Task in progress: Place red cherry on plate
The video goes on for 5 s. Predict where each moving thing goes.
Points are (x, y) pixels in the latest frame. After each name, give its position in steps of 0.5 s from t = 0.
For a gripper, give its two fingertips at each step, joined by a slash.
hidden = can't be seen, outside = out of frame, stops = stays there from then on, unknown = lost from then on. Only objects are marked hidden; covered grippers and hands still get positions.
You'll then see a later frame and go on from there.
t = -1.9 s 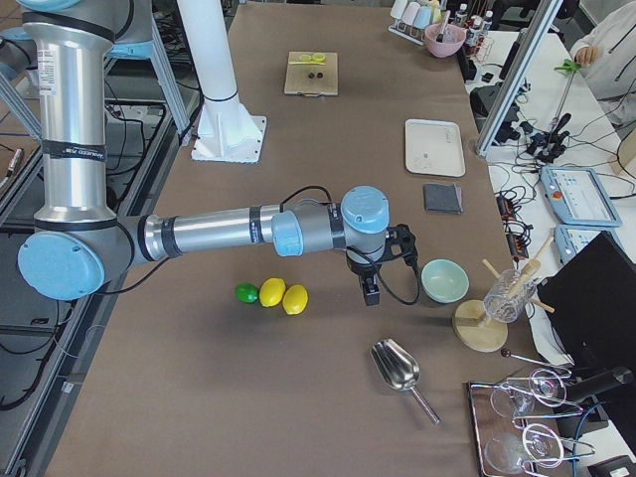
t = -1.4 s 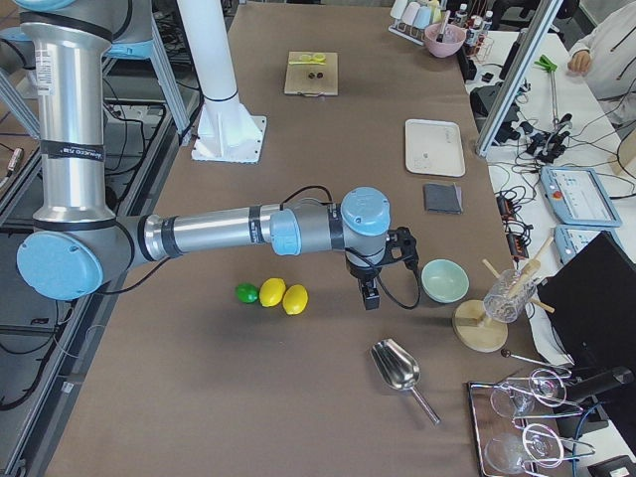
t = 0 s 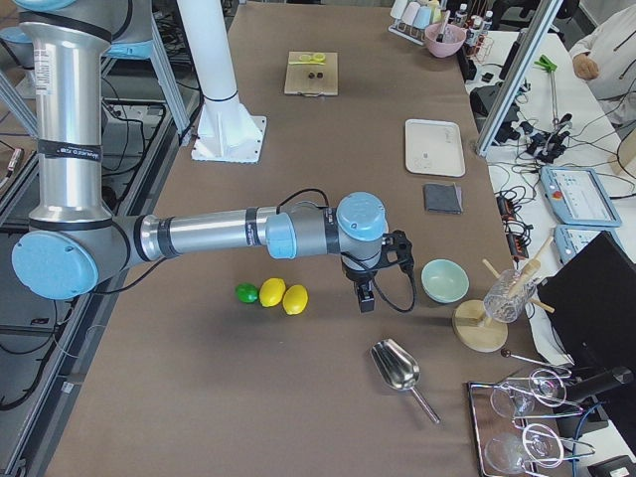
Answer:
round white plate: hidden (360, 234) (360, 234) (360, 234) (360, 234) (359, 231) (357, 211) (354, 191) (348, 173) (337, 159) (325, 145)
robot's left gripper: outside outside outside outside outside outside outside outside (350, 8)/(350, 14) (336, 33)/(339, 39) (323, 54)/(327, 60)
robot's right gripper: (355, 271)/(363, 304) (351, 268)/(359, 302) (350, 258)/(358, 289) (356, 243)/(360, 271) (360, 241)/(363, 265) (358, 244)/(360, 263) (358, 252)/(358, 253) (361, 230)/(361, 231) (342, 178)/(342, 179) (324, 159)/(324, 160) (317, 158)/(317, 159)

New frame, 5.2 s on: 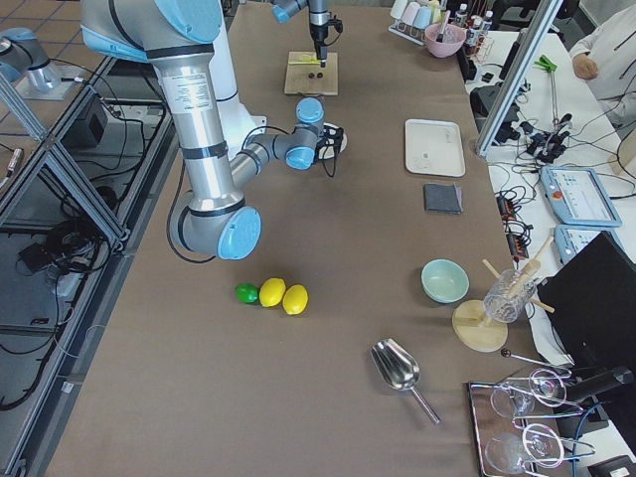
dark red cherry pair: (315, 76) (315, 76) (315, 76) (315, 76) (316, 77) (322, 88) (318, 106) (314, 125) (312, 137) stops
robot's left gripper: (320, 57)/(324, 64) (317, 63)/(320, 70) (318, 67)/(321, 74) (319, 72)/(320, 74) (319, 72)/(319, 73) (327, 84)/(327, 85) (322, 108)/(323, 109) (317, 128)/(318, 130) (316, 131)/(318, 135) (326, 110)/(331, 120) (351, 58)/(349, 69)
robot's right gripper: (316, 158)/(316, 159) (314, 156)/(313, 157) (314, 150)/(312, 160) (314, 143)/(311, 164) (317, 140)/(314, 161) (331, 150)/(326, 172) (340, 178)/(337, 203) (340, 199)/(338, 225) (339, 204)/(338, 230) (343, 206)/(342, 233) (348, 231)/(351, 260)

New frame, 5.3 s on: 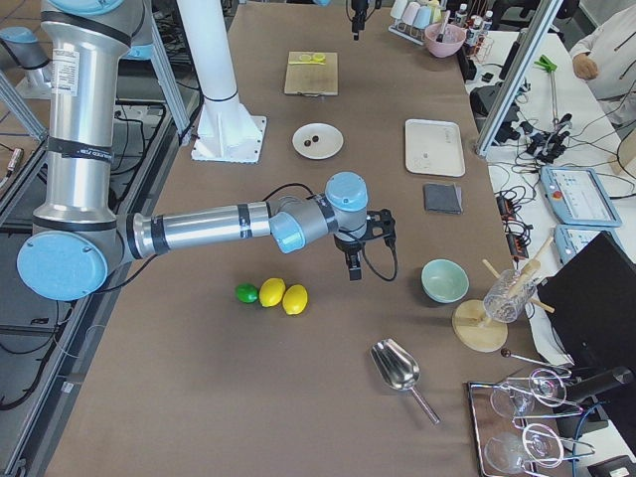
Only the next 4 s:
robot's left gripper: (362, 28)/(357, 37) outside/(364, 3) outside/(359, 0) outside/(355, 2) outside/(355, 2) outside/(355, 2) outside/(356, 0) stops
robot's right gripper: (350, 246)/(354, 275) (348, 258)/(355, 288) (348, 259)/(354, 290) (347, 261)/(354, 293) (347, 263)/(354, 294) (345, 265)/(352, 296) (345, 264)/(352, 296) (347, 259)/(354, 292) (346, 258)/(353, 291)

